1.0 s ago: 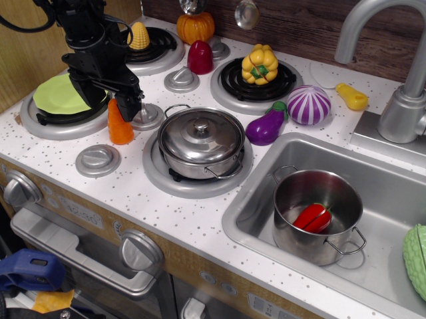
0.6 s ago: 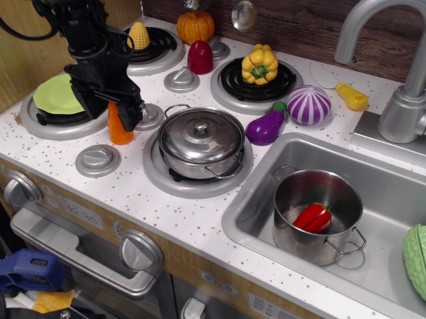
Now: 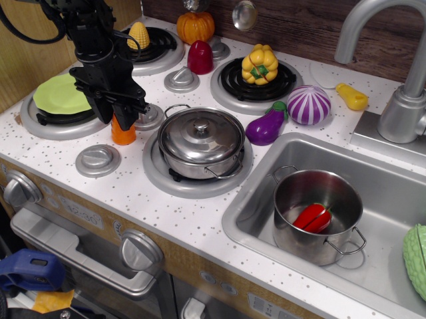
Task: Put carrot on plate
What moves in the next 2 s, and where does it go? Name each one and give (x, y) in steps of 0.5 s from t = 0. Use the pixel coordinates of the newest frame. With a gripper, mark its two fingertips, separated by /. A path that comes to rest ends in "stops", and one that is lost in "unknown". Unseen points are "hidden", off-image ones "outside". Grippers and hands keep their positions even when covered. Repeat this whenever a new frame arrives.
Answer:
orange toy carrot: (122, 124) (112, 105) (83, 76) (59, 78) (60, 84)
black robot gripper: (107, 122)/(126, 130) (96, 101)/(116, 110) (65, 72)/(85, 82) (40, 73)/(58, 83) (41, 77)/(63, 92)

